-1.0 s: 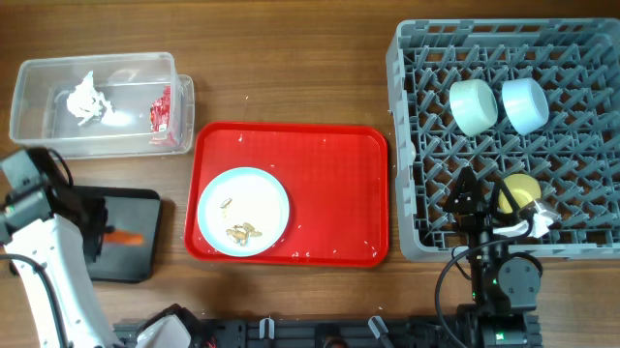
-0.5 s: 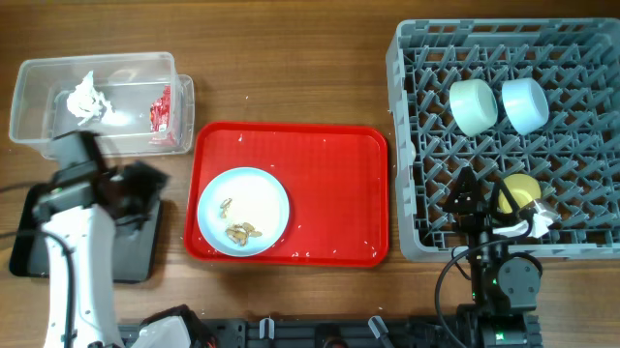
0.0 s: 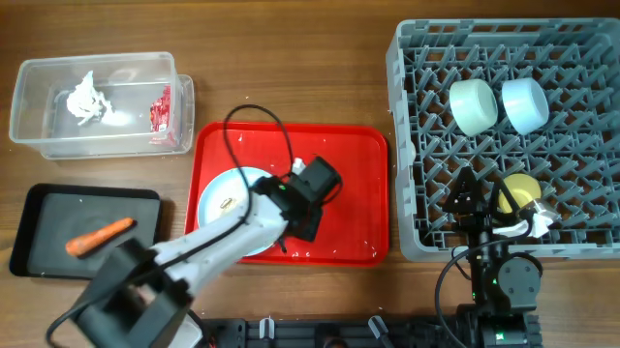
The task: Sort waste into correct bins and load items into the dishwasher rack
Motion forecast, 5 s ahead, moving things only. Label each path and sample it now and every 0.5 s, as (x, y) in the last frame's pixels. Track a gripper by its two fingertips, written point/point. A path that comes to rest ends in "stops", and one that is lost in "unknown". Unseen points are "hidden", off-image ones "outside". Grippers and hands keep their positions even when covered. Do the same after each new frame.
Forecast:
light blue plate: (243, 212) (248, 204) (217, 203) (173, 205) (141, 208) (108, 210) (105, 184) (336, 103) (363, 122) (298, 204) (285, 213)
rice and peanut scraps: (240, 224) (243, 216) (207, 215) (158, 227) (129, 254) (124, 254) (125, 251) (125, 251) (125, 251) (125, 251) hidden
left gripper: (284, 250)/(282, 215) (289, 246)/(285, 208) (265, 239)/(256, 204) (211, 222)/(199, 196) (151, 184)/(138, 179) (103, 188)/(85, 189) (100, 179)/(86, 182) (348, 108)/(333, 100) (407, 77)/(396, 71) (413, 95)/(405, 83) (324, 167)/(309, 145)

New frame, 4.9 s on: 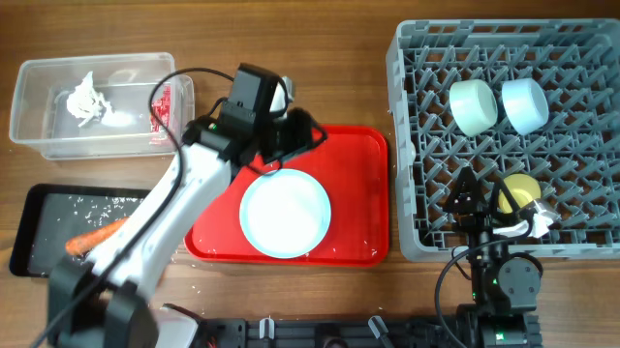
light blue plate: (285, 213) (287, 194) (299, 101) (324, 34) (403, 67) (429, 102) (424, 117) stops
left gripper: (323, 137)/(302, 120) (328, 232)/(328, 202) (330, 116)/(321, 99) (345, 27)/(329, 20) (410, 47)/(398, 40) (410, 58)/(392, 43) (268, 133)/(249, 96) (190, 192)/(171, 139) (179, 178)/(137, 182) (189, 174)/(145, 194) (189, 174)/(145, 194)

